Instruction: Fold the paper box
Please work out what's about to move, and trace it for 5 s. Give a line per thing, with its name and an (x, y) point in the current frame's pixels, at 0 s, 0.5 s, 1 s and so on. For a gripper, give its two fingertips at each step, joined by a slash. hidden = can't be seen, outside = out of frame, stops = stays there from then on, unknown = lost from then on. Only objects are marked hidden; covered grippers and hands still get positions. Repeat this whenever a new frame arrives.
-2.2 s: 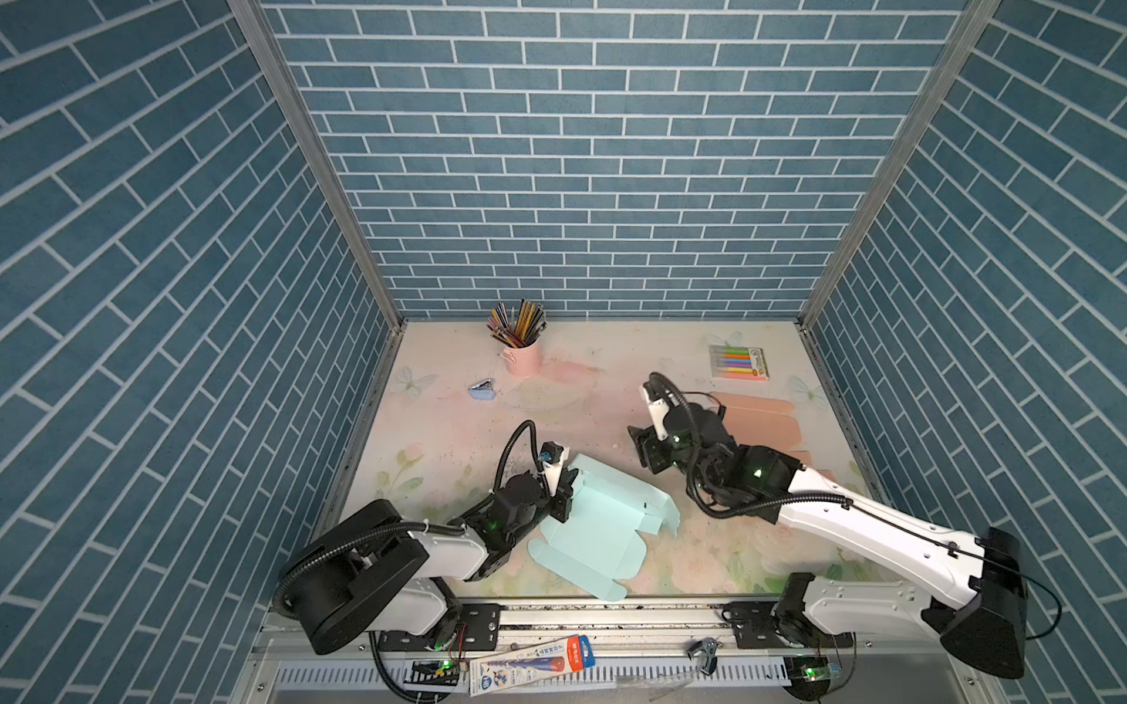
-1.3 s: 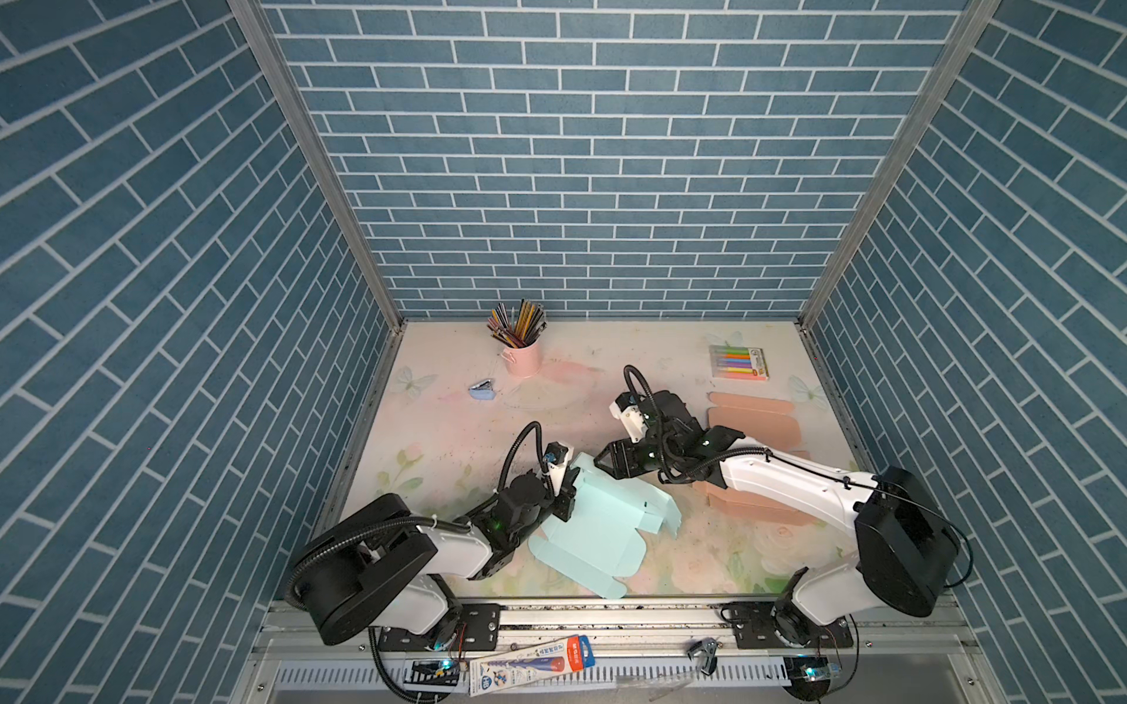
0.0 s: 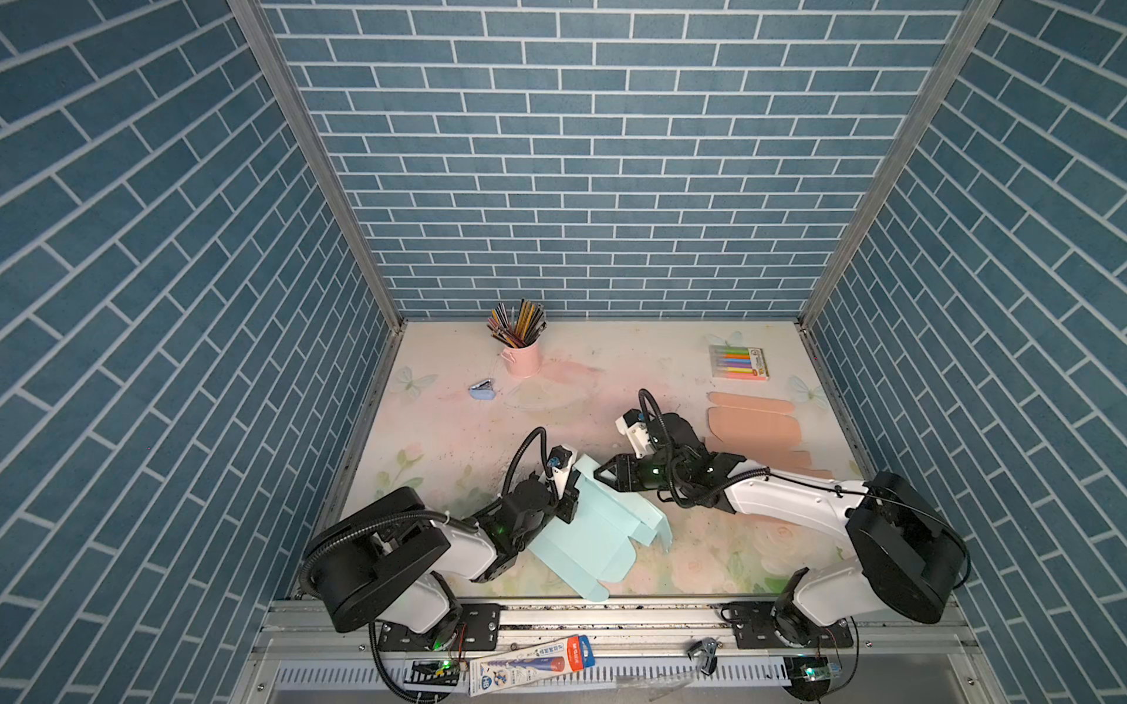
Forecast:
robot's right gripper: (594, 476)/(606, 476) (594, 479)/(605, 478) (593, 482)/(603, 482) (593, 486)/(603, 486) (597, 483)/(607, 484) (608, 472)/(621, 475) (624, 448)/(634, 450) (607, 474)/(615, 475) (599, 479)/(606, 479) (598, 483)/(604, 484) (599, 491)/(604, 492)

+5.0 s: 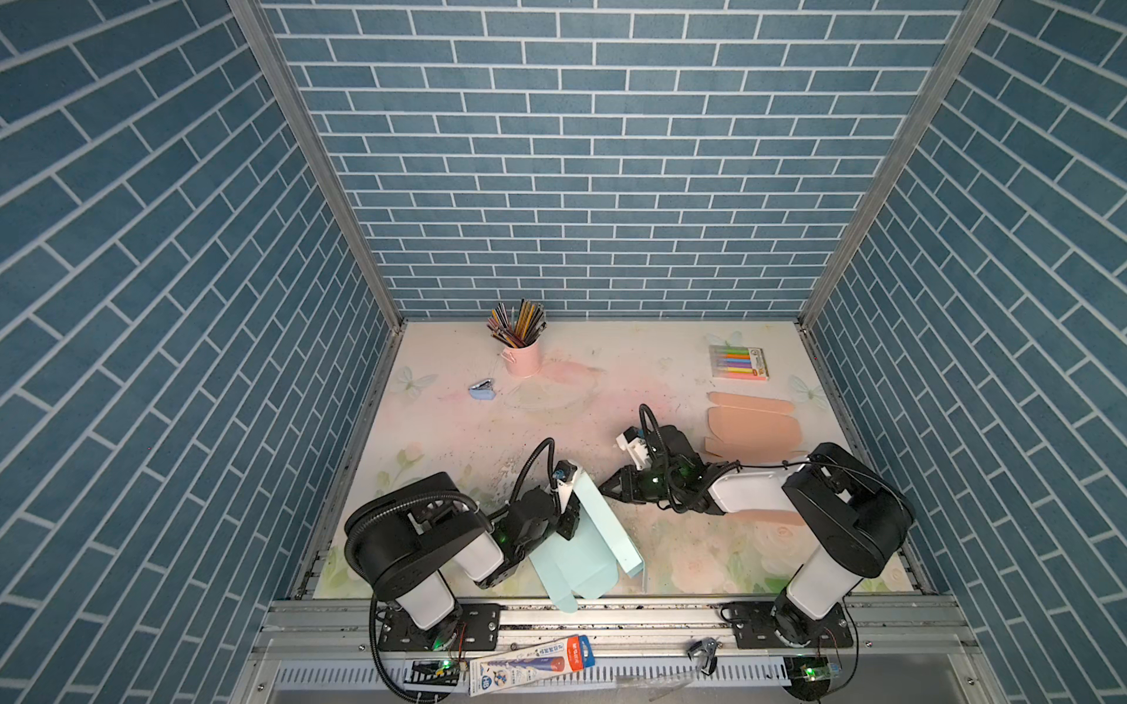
light blue paper box: (585, 535) (579, 538) (583, 540) (594, 532) (606, 523) (609, 496) (604, 493) (599, 490) (596, 485) (592, 474) (587, 465)
robot's left gripper: (579, 487)/(584, 491) (577, 484)/(588, 491) (579, 484)/(587, 489) (582, 487)/(585, 490) (580, 474)/(582, 475) (576, 455)/(578, 456) (563, 456)/(565, 456) (564, 454)/(567, 455) (563, 451)/(566, 451) (558, 444)/(560, 444) (550, 442)/(553, 441)
robot's right gripper: (599, 491)/(604, 492) (598, 500)/(603, 501) (598, 496)/(603, 497) (600, 493)/(605, 494) (635, 430)/(642, 429) (660, 444)/(662, 443) (653, 450)/(654, 450) (645, 448)/(645, 448) (633, 437)/(634, 437) (628, 430)/(628, 429) (637, 429)/(657, 417)

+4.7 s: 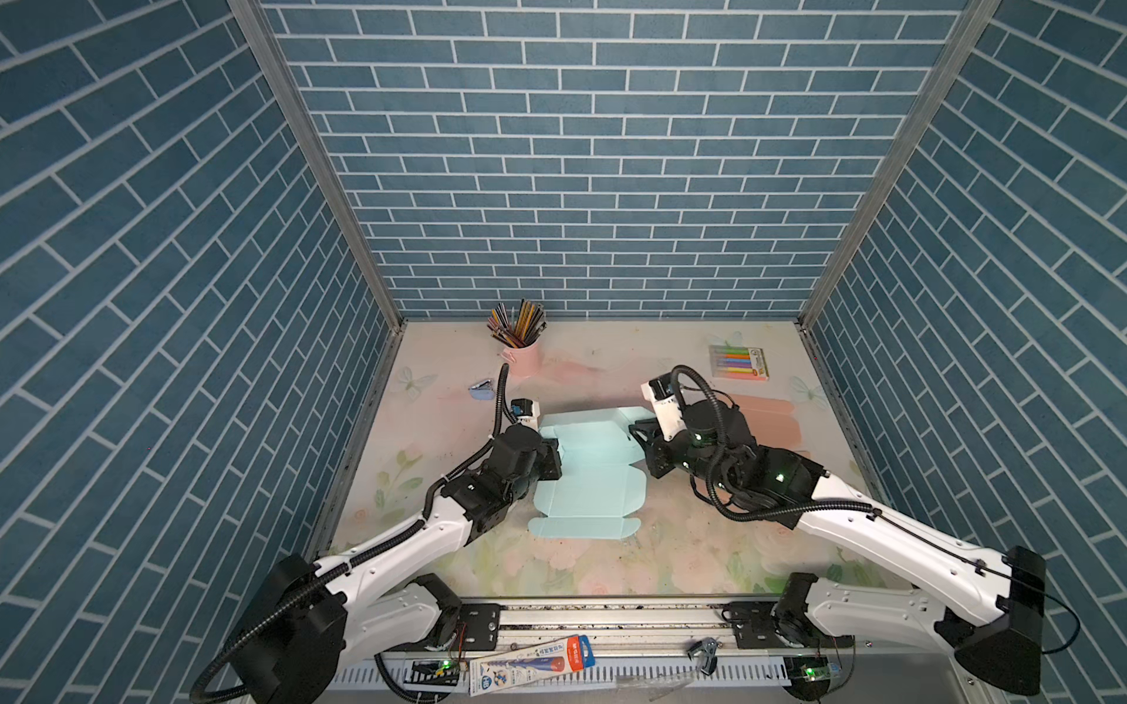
light blue paper box: (590, 470) (585, 458) (584, 450) (585, 450) (586, 452) (586, 452) (583, 450) (577, 450) (576, 463) stops
robot's right gripper: (629, 428)/(635, 425) (660, 429)/(684, 417) (655, 446)/(674, 432) (642, 436)/(657, 421) (636, 432)/(650, 417) (629, 428)/(643, 416) (630, 430)/(644, 418) (647, 445)/(662, 429) (641, 434)/(654, 418) (625, 440)/(636, 425) (618, 433)/(629, 419)

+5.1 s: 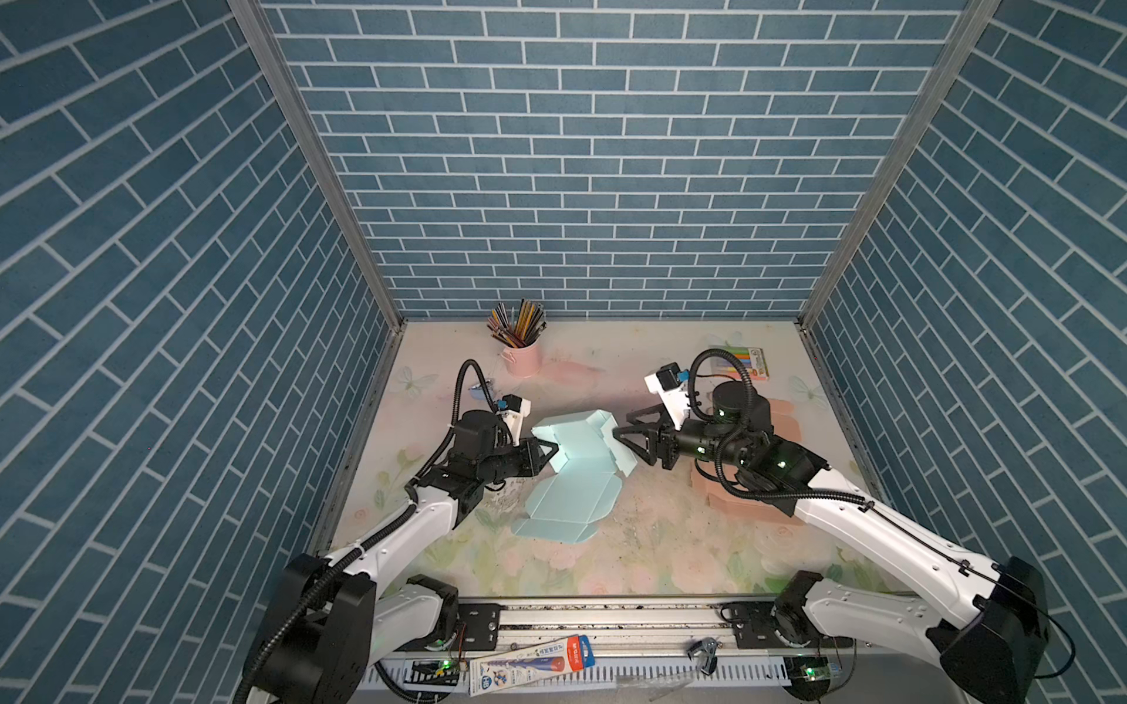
robot's left gripper: (555, 447)/(557, 447) (553, 450)/(556, 450) (553, 451)/(555, 451) (547, 451)/(549, 450) (537, 458)/(540, 457) (536, 465)/(539, 465) (541, 466)/(544, 465) (547, 468)/(549, 467) stops
robot's right gripper: (614, 433)/(626, 418) (606, 438)/(619, 426) (597, 436)/(609, 426) (587, 438)/(601, 428) (575, 438)/(592, 429) (580, 440)/(594, 432) (591, 435)/(601, 430) (606, 432)/(608, 430) stops

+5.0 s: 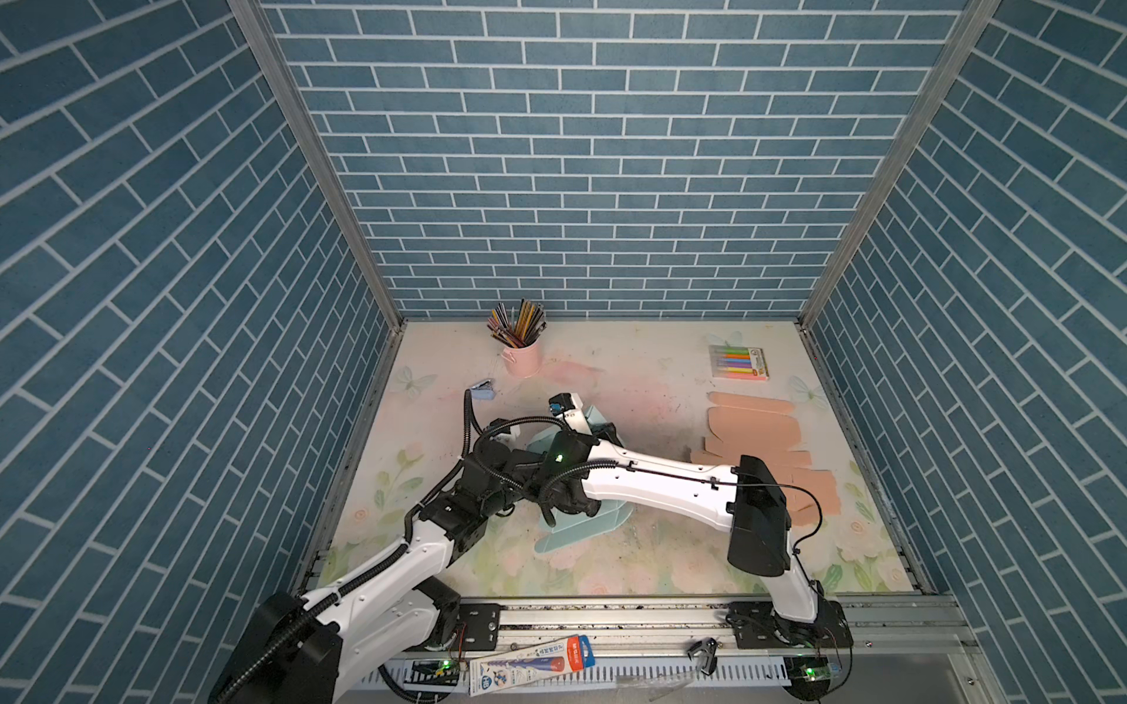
light blue paper box: (578, 480) (575, 478) (575, 483) (584, 503) (596, 516) stops
robot's left gripper: (552, 463)/(554, 462) (551, 460)/(553, 460) (543, 455)/(546, 455) (568, 460)/(570, 461) (586, 466)/(589, 468) (589, 468)/(591, 469) (592, 469)/(595, 470) (591, 467)/(596, 470) (594, 464)/(600, 468) (591, 464)/(602, 471) (581, 472)/(594, 478)
robot's right gripper: (605, 427)/(612, 424) (592, 437)/(613, 429) (598, 442)/(640, 431) (610, 426)/(645, 421) (599, 446)/(627, 441) (593, 470)/(617, 464) (596, 475)/(619, 470) (599, 478)/(625, 473) (608, 480)/(636, 475) (613, 479)/(641, 473) (618, 474)/(644, 468)

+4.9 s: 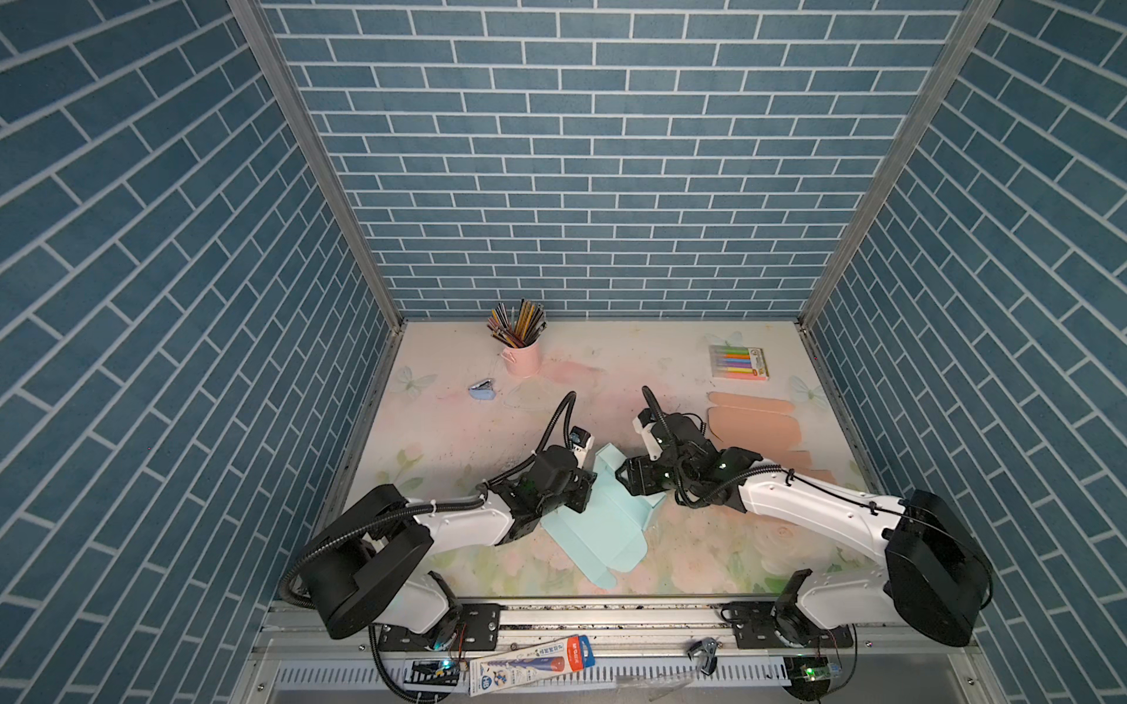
light blue paper box: (602, 516) (605, 512) (608, 509) (611, 499) (614, 489) (616, 480) (616, 480) (616, 481) (617, 481) (617, 476) (615, 470)
robot's left gripper: (584, 470)/(596, 476) (577, 479)/(592, 484) (564, 485)/(579, 486) (556, 485)/(573, 485) (540, 497)/(563, 492) (554, 502)/(572, 495) (572, 498)/(579, 495) (573, 494)/(577, 493) (574, 493)/(575, 492) (575, 488)/(576, 487) (575, 471)/(576, 471)
robot's right gripper: (618, 474)/(643, 468) (619, 477)/(644, 471) (623, 475)/(645, 470) (627, 471)/(646, 468) (636, 474)/(652, 475) (638, 476)/(653, 477) (639, 477)/(654, 478) (639, 476)/(655, 477) (638, 474)/(657, 475) (644, 477)/(670, 477) (665, 469)/(692, 466)

